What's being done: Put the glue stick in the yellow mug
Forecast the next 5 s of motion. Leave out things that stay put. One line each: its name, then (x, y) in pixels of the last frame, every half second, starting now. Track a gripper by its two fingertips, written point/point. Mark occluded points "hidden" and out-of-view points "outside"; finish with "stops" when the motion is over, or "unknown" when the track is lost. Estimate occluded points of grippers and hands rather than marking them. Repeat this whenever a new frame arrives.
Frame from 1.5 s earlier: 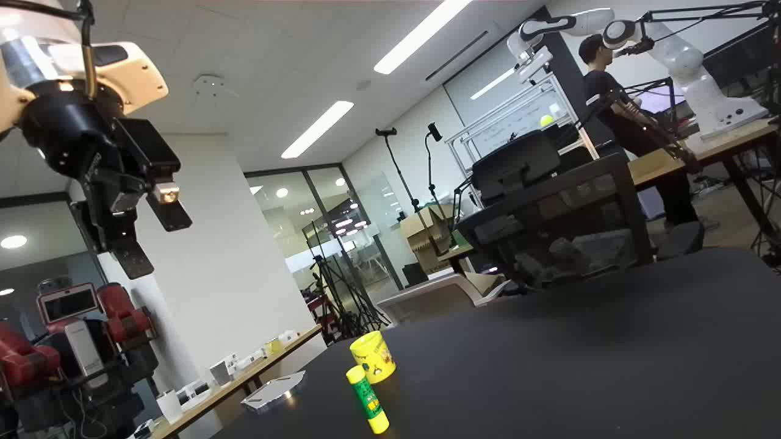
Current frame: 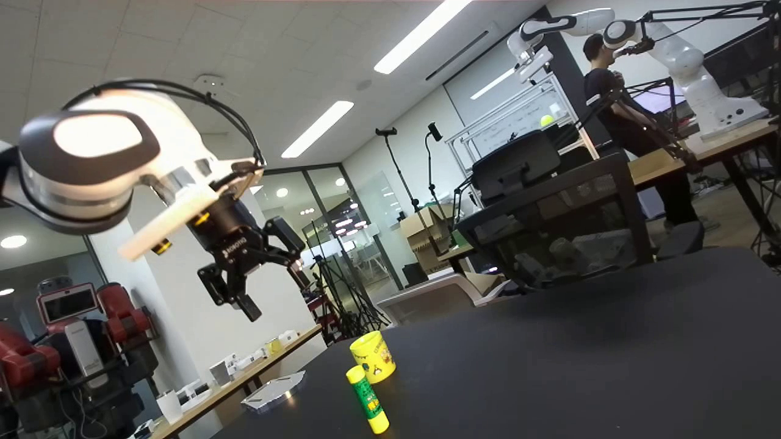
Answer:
green and yellow glue stick: (367, 400) (367, 400) (367, 400) (367, 400) (367, 400) (367, 400) (367, 400) (367, 400) (367, 400) (359, 388) (345, 367)
gripper: (304, 286)/(259, 315) (320, 304)/(277, 333) (324, 297)/(282, 326) (340, 293)/(301, 320) (352, 335)/(313, 361) (360, 329)/(322, 354) (372, 348)/(333, 371) (377, 363)/(337, 383) (380, 378)/(340, 398) (374, 388)/(354, 398) (365, 358)/(351, 366)

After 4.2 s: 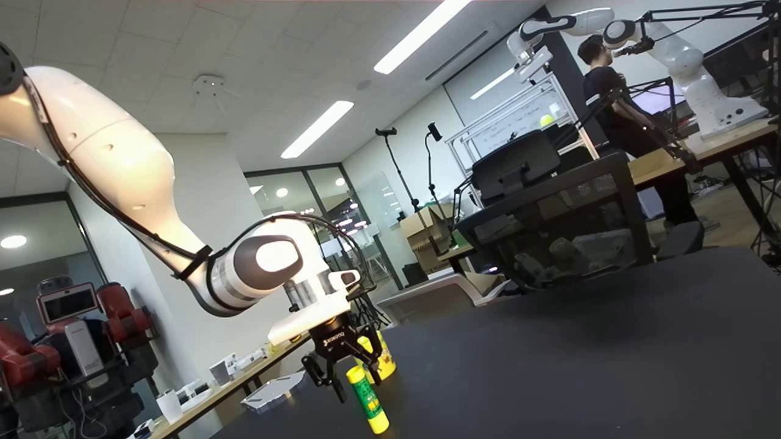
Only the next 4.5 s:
green and yellow glue stick: (367, 400) (354, 380) (340, 359) (328, 340) (335, 334) (350, 305) (352, 305) (361, 325) (371, 335) (371, 349)
gripper: (378, 384)/(346, 400) (374, 383)/(359, 391) (348, 337)/(334, 346) (331, 329)/(317, 338) (335, 328)/(321, 337) (359, 273)/(348, 282) (355, 293)/(345, 301) (364, 318)/(353, 324) (375, 328)/(363, 334) (376, 304)/(350, 317)

